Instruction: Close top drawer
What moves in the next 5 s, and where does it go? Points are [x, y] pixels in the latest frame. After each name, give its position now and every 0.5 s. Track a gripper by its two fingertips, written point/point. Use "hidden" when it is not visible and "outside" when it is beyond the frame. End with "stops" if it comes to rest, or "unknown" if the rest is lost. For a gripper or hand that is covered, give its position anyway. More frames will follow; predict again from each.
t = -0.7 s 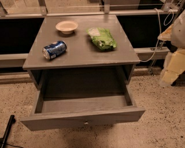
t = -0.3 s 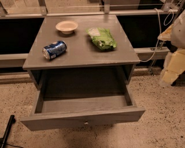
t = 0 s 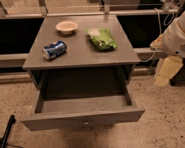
gray wooden top drawer: [84, 98] [84, 98] [84, 98] [84, 98] [84, 98] [84, 98] [84, 98] [84, 97] [84, 95] [83, 93] [83, 91]
robot gripper: [150, 45]/[156, 88] [137, 62]/[143, 106] [131, 67]/[137, 112] [125, 73]/[130, 112] [116, 94]/[117, 114] [109, 110]/[110, 122] [103, 126]/[103, 129] [103, 123]/[103, 126] [103, 118]/[103, 121] [102, 114]/[102, 116] [101, 111]/[101, 113]

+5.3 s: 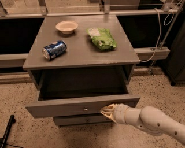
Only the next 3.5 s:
gray wooden top drawer: [83, 90] [83, 87] [83, 85] [83, 83] [83, 81] [83, 79] [83, 78] [83, 77]
robot gripper: [101, 109]/[101, 112] [101, 105]/[100, 107] [102, 102]/[101, 104] [102, 99]/[102, 101] [102, 96]/[101, 98] [101, 94]/[100, 96] [101, 92]/[100, 93] [100, 90]/[100, 92]

